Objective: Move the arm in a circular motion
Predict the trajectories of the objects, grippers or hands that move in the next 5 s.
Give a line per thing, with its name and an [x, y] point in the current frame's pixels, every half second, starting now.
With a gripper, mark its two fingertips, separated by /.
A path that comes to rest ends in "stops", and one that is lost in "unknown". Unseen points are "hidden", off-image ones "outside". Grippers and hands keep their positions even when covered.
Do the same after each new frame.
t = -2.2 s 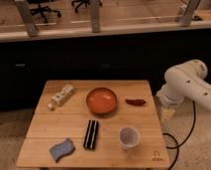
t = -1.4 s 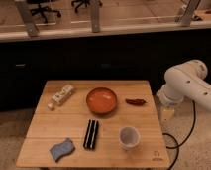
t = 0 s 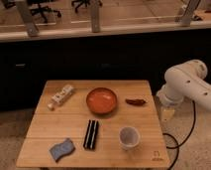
robot's right gripper: [163, 123]/[156, 99] [151, 117]/[144, 95] [139, 114]/[132, 93] [132, 114]/[124, 94] [130, 114]/[122, 94] [129, 113]/[120, 94] [130, 113]/[121, 93] [131, 112]/[122, 93] stops

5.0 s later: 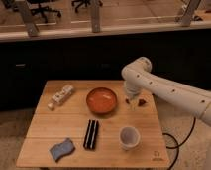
robot's right gripper: [132, 112]/[123, 94] [134, 112]/[125, 94] [136, 112]/[127, 93] [136, 111]/[127, 93] [136, 111]/[126, 93] [136, 110]/[126, 93] [136, 110]/[126, 93] [136, 110]/[125, 93] [136, 110]/[125, 93] stops

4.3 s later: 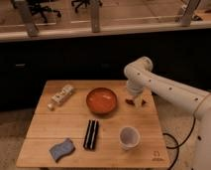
robot's right gripper: [137, 110]/[125, 94] [137, 110]/[124, 94] [138, 110]/[125, 95] [138, 110]/[124, 94] [138, 110]/[124, 95] [139, 109]/[124, 95] [140, 109]/[125, 95] stops

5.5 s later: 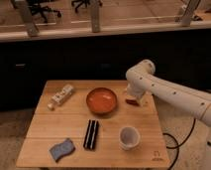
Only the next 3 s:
robot's right gripper: [141, 109]/[123, 96] [140, 109]/[122, 97] [138, 110]/[120, 98] [135, 110]/[117, 98] [133, 111]/[114, 99] [128, 111]/[109, 100] [124, 112]/[105, 101]

